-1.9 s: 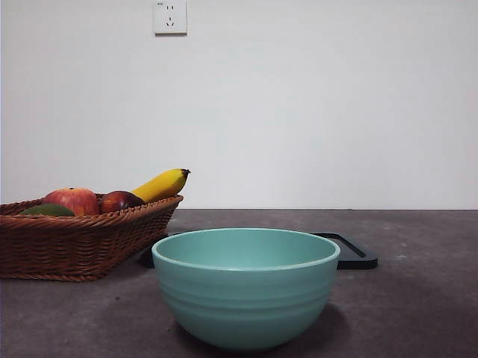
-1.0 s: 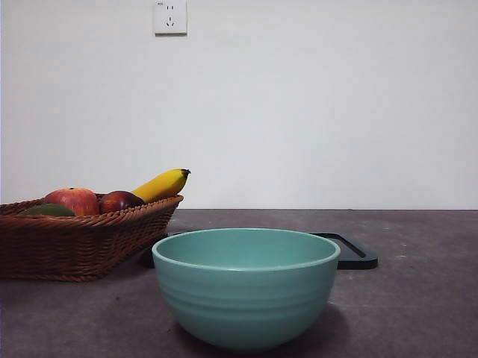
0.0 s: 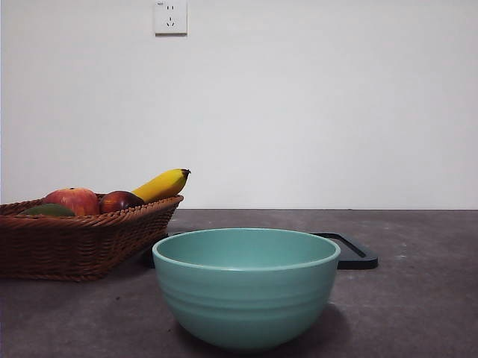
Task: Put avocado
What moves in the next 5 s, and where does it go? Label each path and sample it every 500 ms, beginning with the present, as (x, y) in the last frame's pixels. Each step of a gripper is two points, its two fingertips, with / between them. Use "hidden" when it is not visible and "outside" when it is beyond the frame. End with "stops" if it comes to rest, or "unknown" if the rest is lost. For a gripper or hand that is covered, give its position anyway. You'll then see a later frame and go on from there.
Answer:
green avocado: (47, 222) (47, 222) (47, 222) (47, 222) (47, 222) (42, 220) (76, 167) (142, 105) (202, 160) (235, 242) (242, 274)
left gripper: outside (0, 66)/(24, 46) (14, 137)/(67, 125) (24, 196)/(76, 195) (19, 227)/(73, 229) (19, 226)/(68, 230) (56, 169)/(103, 172) (122, 108)/(177, 105) (183, 163)/(240, 162) (219, 242)/(273, 250) (222, 270)/(276, 281)

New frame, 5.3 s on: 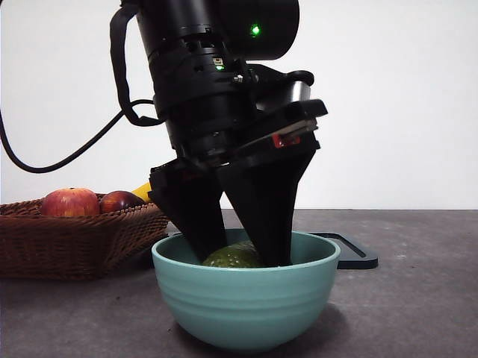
green avocado: (247, 282) (247, 282) (247, 282) (247, 282) (247, 282) (248, 281) (250, 249) (253, 198) (253, 225) stops
teal bowl: (246, 288) (246, 288) (246, 288) (246, 288) (246, 288) (246, 287) (249, 254) (253, 200) (253, 226) stops
left gripper: (220, 271)/(280, 282) (170, 132)/(219, 114) (72, 77)/(112, 29) (15, 80)/(29, 17) (2, 72)/(0, 7) stops
right gripper: outside outside (405, 35)/(442, 83) (349, 108)/(389, 141) (292, 209)/(329, 220) (283, 253)/(303, 250) (286, 230)/(295, 226) (287, 185)/(292, 184) (286, 213)/(291, 212) (297, 116)/(312, 120) outside

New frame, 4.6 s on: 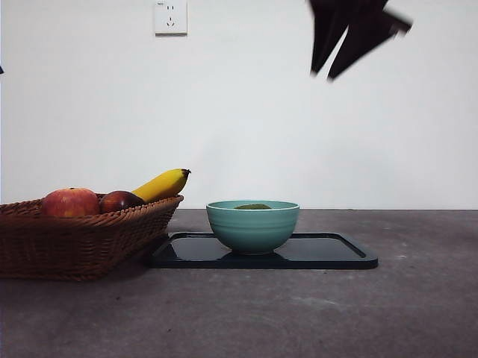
left gripper: (2, 72)/(0, 7) (2, 72)/(0, 7) (2, 72)/(0, 7) (6, 52)/(13, 18) (10, 40)/(14, 29) (10, 39)/(14, 31) (43, 16)/(48, 9) outside outside outside outside
right gripper: (314, 74)/(330, 80) outside (457, 0)/(472, 2) outside outside outside outside outside outside outside outside

